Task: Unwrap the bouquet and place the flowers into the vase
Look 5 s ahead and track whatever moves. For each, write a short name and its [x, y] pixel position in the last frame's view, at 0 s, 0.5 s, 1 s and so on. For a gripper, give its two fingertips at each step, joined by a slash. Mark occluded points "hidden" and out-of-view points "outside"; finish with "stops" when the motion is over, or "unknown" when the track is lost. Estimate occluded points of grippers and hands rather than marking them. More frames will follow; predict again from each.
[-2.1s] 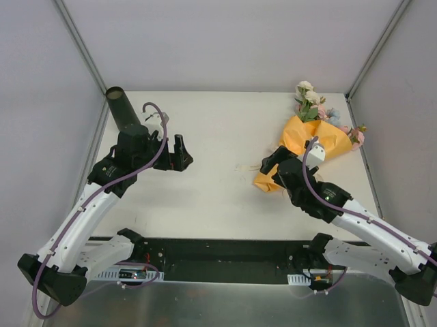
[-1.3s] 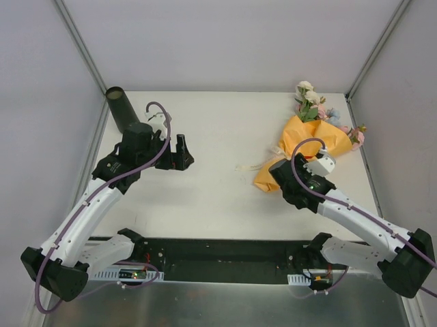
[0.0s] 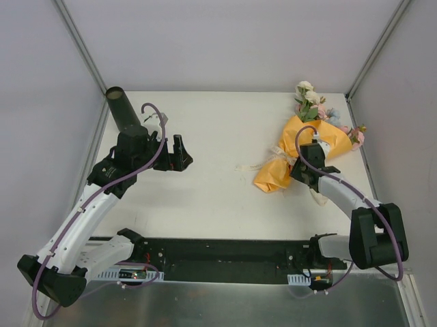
flower bouquet in orange wrapping paper: [309, 138] [309, 138] [309, 138] [308, 138] [307, 142] [303, 147] [302, 148] [302, 146] stops
cream ribbon: [285, 166] [285, 166] [284, 166] [285, 167] [286, 170] [287, 175] [286, 176] [288, 174] [292, 159] [298, 140] [306, 121]
robot's left gripper: [170, 156]/[192, 159] [170, 156]/[192, 159] [172, 157]/[193, 160] [189, 169]/[204, 166] [231, 166]/[244, 163] [248, 174]/[261, 174] [251, 186]/[257, 186] [254, 184]/[255, 184] stops
robot's right gripper: [294, 173]/[302, 176] [293, 171]/[299, 173] [293, 171]/[293, 171] [282, 164]/[282, 164] [281, 160]/[281, 160] [282, 163]/[282, 163] [282, 161]/[282, 161] [290, 150]/[290, 150] [312, 120]/[312, 120] [343, 73]/[343, 73] [356, 37]/[356, 37]

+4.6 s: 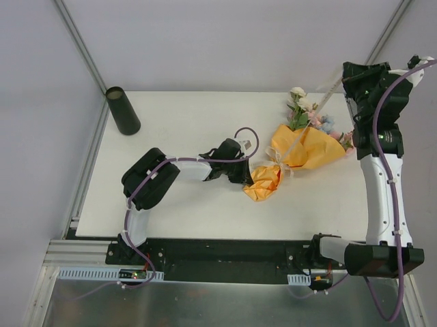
cream ribbon: [300, 135] [308, 117] [316, 109] [323, 110] [330, 111] [317, 133] [299, 161] [294, 169] stops
robot's left gripper: [252, 183]/[253, 183] [253, 183]/[253, 183] [253, 183]/[254, 183] [253, 182]/[254, 182] [253, 183]/[254, 183] [253, 182]/[255, 182] [242, 177]/[253, 177] [236, 184]/[247, 184] [241, 185]/[251, 185] [243, 188]/[250, 188] [245, 188]/[250, 188]
robot's right gripper: [348, 64]/[348, 64] [361, 25]/[361, 25] [375, 5]/[375, 5] [379, 11]/[379, 11] outside [357, 107]/[357, 107] [316, 154]/[323, 166] [292, 159]/[303, 171] [276, 153]/[285, 163] [282, 150]/[285, 153] [265, 143]/[265, 143]

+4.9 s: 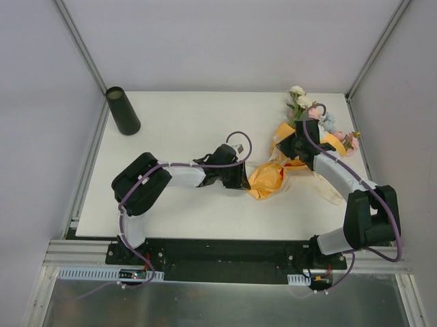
robot's right gripper: [277, 146]/[277, 146] [265, 150]/[268, 152] [281, 148]/[285, 149] [280, 159]/[282, 160] [278, 154]/[281, 155] [276, 160]/[281, 160] [275, 163]/[280, 162] [276, 161]/[281, 161] [277, 161]/[283, 160] [281, 161]/[281, 161] [281, 154]/[281, 154]

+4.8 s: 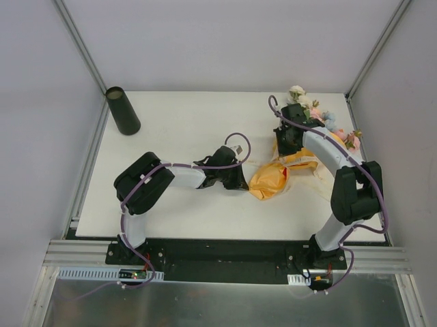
robot's right gripper: [282, 155]/[282, 155] [280, 157]/[283, 157] [276, 162]/[281, 161] [280, 161]/[280, 161] [276, 154]/[276, 154] [274, 153]/[279, 152] [278, 163]/[283, 160] [278, 159]/[278, 159] [278, 154]/[278, 154] [280, 152]/[280, 152] [282, 146]/[285, 144]

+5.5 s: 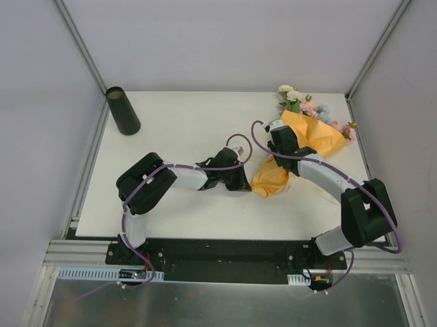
robot's left gripper: [250, 190]/[251, 190] [251, 191]/[252, 191] [251, 191]/[252, 191] [248, 190]/[249, 190] [244, 179]/[254, 181] [250, 176]/[260, 178] [260, 178]/[261, 178] [253, 187]/[253, 187] [250, 189]/[251, 189] stops
robot's right gripper: [283, 157]/[288, 155] [282, 161]/[287, 159] [287, 153]/[287, 153] [288, 150]/[288, 150] [283, 154]/[283, 154] [285, 148]/[290, 147] [284, 153]/[289, 152] [282, 152]/[288, 151] [274, 163]/[280, 161] [276, 163]/[282, 161] [281, 159]/[281, 159]

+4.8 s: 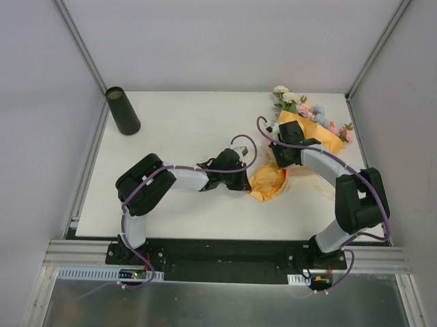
flower bouquet in orange wrapping paper: [300, 141] [300, 140] [295, 138] [291, 137] stops
cream ribbon: [288, 169] [286, 169] [282, 168] [281, 165] [284, 162] [287, 152] [283, 155] [281, 159] [280, 160] [279, 161] [274, 161]
robot's left gripper: [250, 189]/[250, 189] [247, 188]/[248, 188] [249, 189]/[249, 189] [249, 191]/[250, 191] [249, 191]/[250, 191] [249, 191]/[250, 191] [245, 189]/[257, 191] [255, 159]/[269, 175] [273, 151]/[284, 169] [289, 157]/[290, 158] [270, 141]/[271, 141]
robot's right gripper: [279, 163]/[280, 163] [285, 154]/[285, 154] [286, 145]/[287, 145] [292, 140]/[292, 140] [311, 123]/[311, 123] [341, 81]/[341, 81] [313, 105]/[313, 105] [291, 132]/[291, 132] [276, 140]/[276, 140] [277, 135]/[277, 135] [295, 130]/[304, 141]

